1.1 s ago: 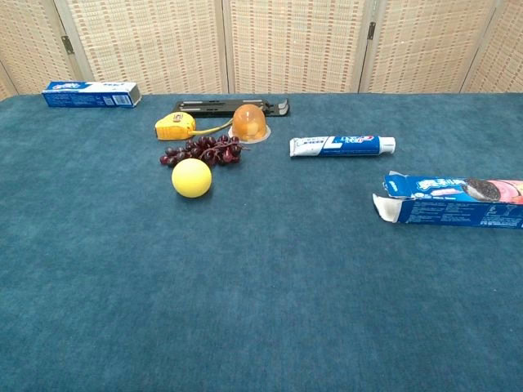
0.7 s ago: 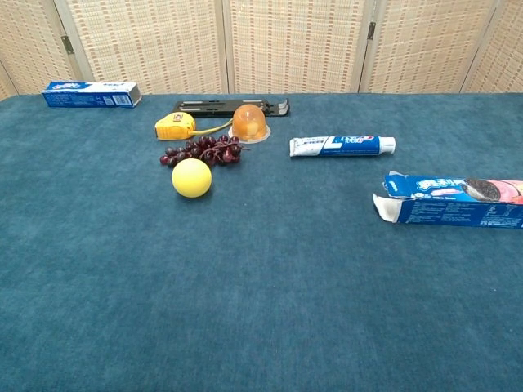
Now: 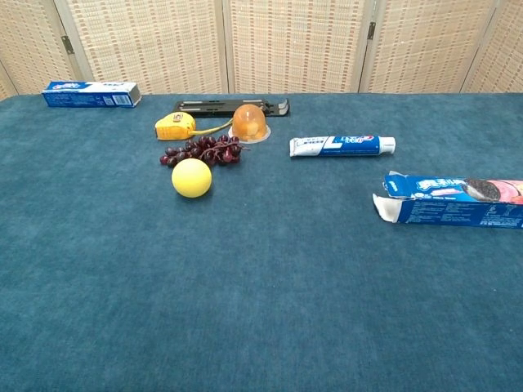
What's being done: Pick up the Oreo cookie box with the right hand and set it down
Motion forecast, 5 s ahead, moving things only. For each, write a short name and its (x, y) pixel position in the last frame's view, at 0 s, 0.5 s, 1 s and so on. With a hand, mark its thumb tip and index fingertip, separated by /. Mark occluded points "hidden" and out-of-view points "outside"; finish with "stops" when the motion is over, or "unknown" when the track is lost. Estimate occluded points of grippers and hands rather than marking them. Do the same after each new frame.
blue and pink Oreo box: (459, 201) (459, 201) (459, 201) (459, 201) (459, 196) (461, 174) (466, 145) (475, 108) (471, 80) (451, 89) (436, 153)
black five-fingered robot hand: outside outside outside (521, 196)/(520, 176) (521, 194)/(519, 163) outside outside outside outside outside (513, 131)/(489, 88)

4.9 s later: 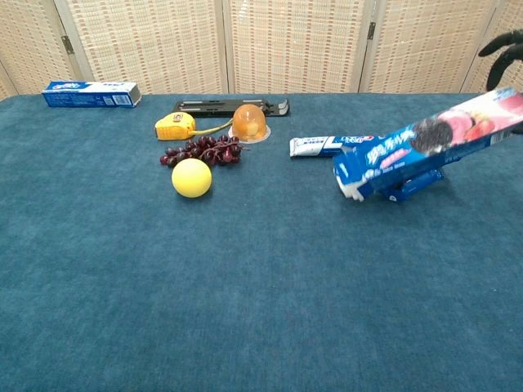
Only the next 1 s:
blue and pink Oreo box: (433, 143) (445, 193) (445, 194)

